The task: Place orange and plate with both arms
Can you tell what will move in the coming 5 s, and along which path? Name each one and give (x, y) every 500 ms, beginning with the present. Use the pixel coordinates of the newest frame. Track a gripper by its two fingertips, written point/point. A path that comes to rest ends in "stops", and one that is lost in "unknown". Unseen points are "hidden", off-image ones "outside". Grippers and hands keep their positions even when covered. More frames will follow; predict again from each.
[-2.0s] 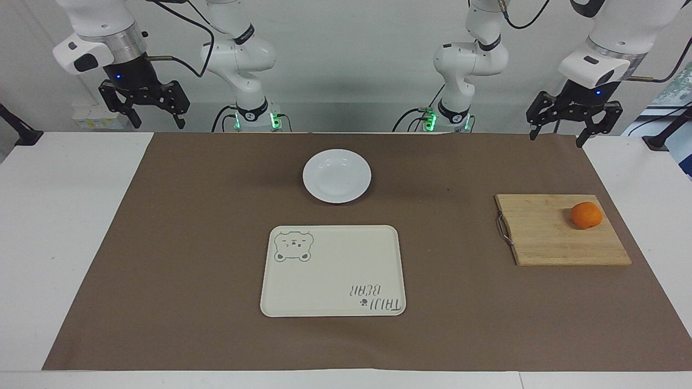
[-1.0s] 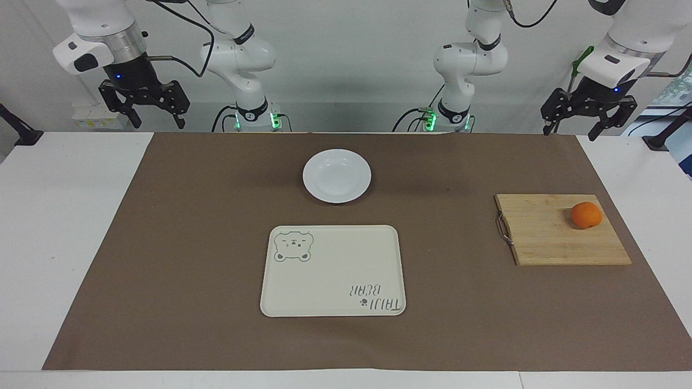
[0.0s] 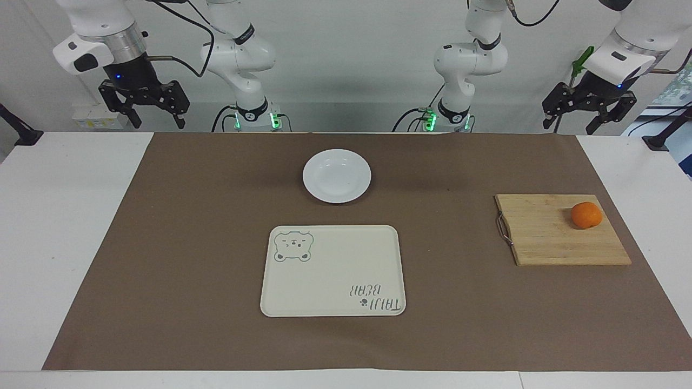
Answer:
robot's left gripper: (549, 126)/(589, 131) (548, 115)/(589, 120) (552, 115)/(593, 120) (552, 115)/(593, 120) (552, 115)/(593, 120) (552, 115)/(593, 120) (552, 115)/(593, 120) (550, 115)/(591, 120) (554, 114)/(594, 118) (579, 140)/(618, 142) (586, 182)/(622, 184)

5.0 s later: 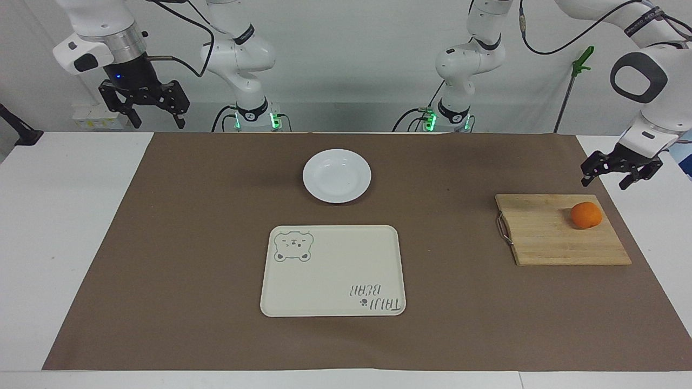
orange: (586, 215) (586, 215) (586, 215) (588, 217) (575, 219) (518, 217) (423, 203) (364, 182) (342, 176) stops
robot's left gripper: (587, 184)/(622, 186) (587, 213)/(620, 217) (577, 215)/(608, 220) (573, 216)/(597, 220) (572, 218)/(600, 225) (508, 216)/(533, 228) (416, 205)/(439, 214) (346, 177)/(368, 183) (329, 177)/(350, 182) (326, 174)/(352, 180) (356, 181)/(386, 186)

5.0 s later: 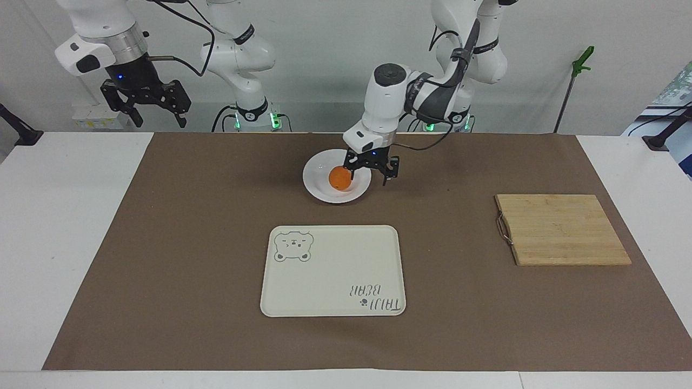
robot's left gripper: (353, 180)/(382, 185) (445, 175)/(479, 183) (518, 145)/(559, 151) (536, 142)/(578, 147) (527, 132)/(568, 138) (530, 128)/(569, 133) stops
robot's right gripper: (141, 124)/(182, 125) (144, 125)/(185, 123) (157, 130)/(193, 124) (178, 141)/(209, 133) (202, 159)/(228, 150) (227, 175)/(247, 164) (253, 175)/(268, 162) (273, 175)/(285, 160) (290, 179)/(303, 164) (298, 181)/(310, 167) (307, 180)/(319, 166)

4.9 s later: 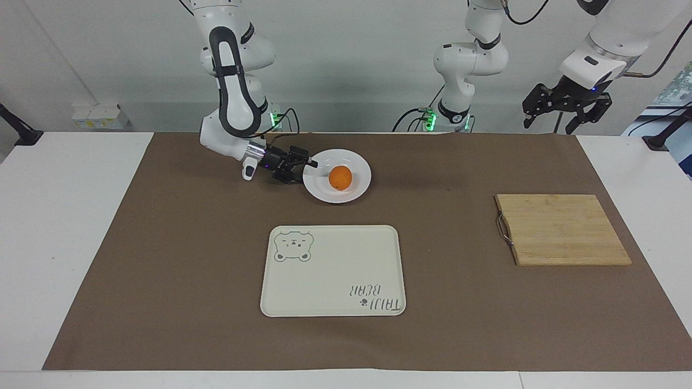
orange: (341, 178) (341, 178) (343, 177) (352, 179) (355, 181) (356, 179) (339, 188) (330, 210) (330, 236) (336, 253) (343, 266)
white plate: (336, 176) (336, 176) (338, 175) (339, 175) (342, 178) (347, 179) (346, 197) (341, 222) (339, 244) (339, 257) (337, 259)
robot's right gripper: (304, 180)/(317, 166) (308, 179)/(320, 166) (313, 178)/(319, 172) (315, 177)/(316, 177) (317, 180)/(317, 180) (321, 182)/(321, 181) (320, 194)/(320, 193) (311, 220)/(312, 219) (309, 241)/(309, 241) (310, 251)/(310, 251) (308, 254)/(309, 254)

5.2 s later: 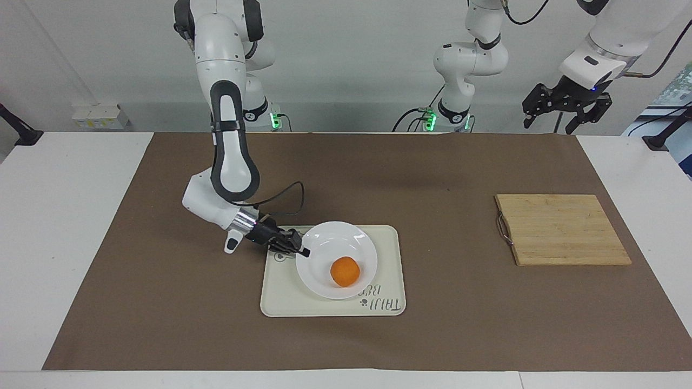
orange: (345, 271) (335, 270) (321, 259) stops
robot's right gripper: (307, 255)/(308, 255) (297, 260)/(308, 255) (274, 263)/(298, 255) (252, 254)/(281, 249) (228, 211)/(260, 210) (200, 182)/(232, 183) (178, 168)/(208, 172) (156, 160)/(188, 163) (146, 147)/(181, 149) (136, 119)/(173, 121) (141, 109)/(179, 111)

